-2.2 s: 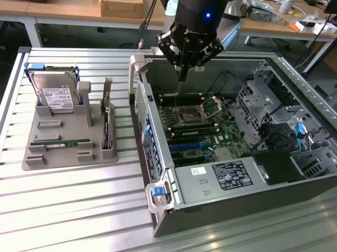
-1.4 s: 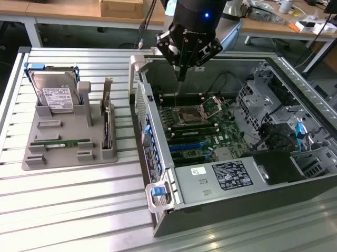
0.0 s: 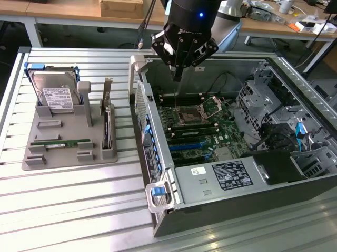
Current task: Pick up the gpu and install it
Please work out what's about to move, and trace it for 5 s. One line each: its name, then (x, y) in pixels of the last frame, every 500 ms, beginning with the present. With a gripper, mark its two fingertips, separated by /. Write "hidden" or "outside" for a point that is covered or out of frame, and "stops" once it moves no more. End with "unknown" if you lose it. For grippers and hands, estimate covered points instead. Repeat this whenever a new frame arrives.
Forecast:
gripper: (177, 80)/(176, 80) (176, 80)/(175, 80) (174, 80)/(174, 80) (169, 80)/(169, 80) (166, 80)/(166, 80) (164, 80)/(163, 80) (162, 80)/(161, 80) (160, 80)/(160, 80) (157, 80)/(157, 80) (155, 80)/(154, 80) (152, 80)/(151, 80)

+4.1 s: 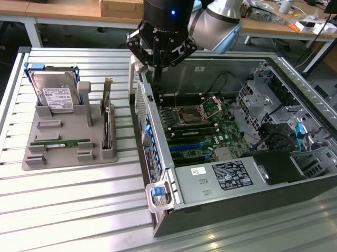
gripper: (157, 80)/(157, 80) (154, 80)/(154, 80) (151, 80)/(151, 80) (148, 80)/(148, 80) (146, 81)/(145, 81) (142, 81)/(142, 81) (140, 81)/(140, 81) (136, 81)/(135, 81) (133, 81)/(132, 81) (130, 81)/(130, 81) (128, 81)/(128, 81)

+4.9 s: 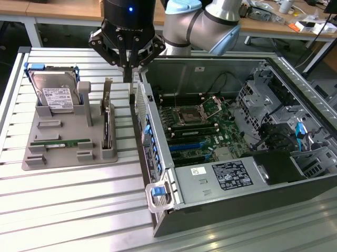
gripper: (129, 81)/(128, 81) (127, 81)/(127, 81) (125, 81)/(125, 81) (122, 81)/(121, 81) (119, 81)/(118, 81) (118, 81)/(117, 81) (117, 81)/(116, 81) (115, 81)/(115, 81) (113, 81)/(112, 81) stops

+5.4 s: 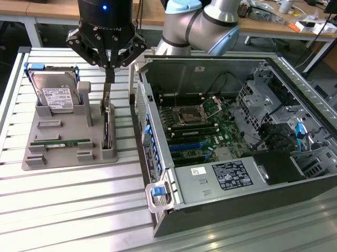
gripper: (111, 81)/(111, 81) (106, 81)/(105, 81) (104, 82)/(104, 82) (111, 81)/(97, 81) (111, 83)/(96, 83) (110, 84)/(96, 83) stops

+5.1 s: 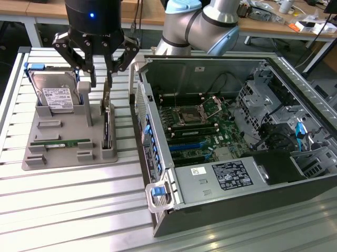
gripper: (110, 86)/(96, 86) (110, 86)/(96, 86) (110, 87)/(96, 87) (110, 87)/(96, 87) (110, 87)/(96, 87) (110, 88)/(96, 88) (110, 88)/(96, 88) (110, 89)/(97, 89) (110, 91)/(97, 91) stops

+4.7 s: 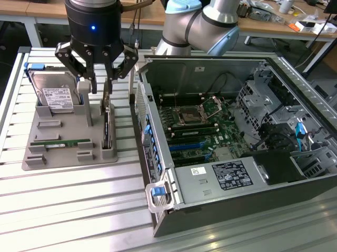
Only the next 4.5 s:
gripper: (111, 92)/(97, 92) (111, 94)/(97, 94) (111, 95)/(97, 95) (111, 96)/(97, 96) (111, 97)/(97, 97) (111, 98)/(98, 98) (111, 99)/(98, 100) (111, 101)/(98, 101) stops

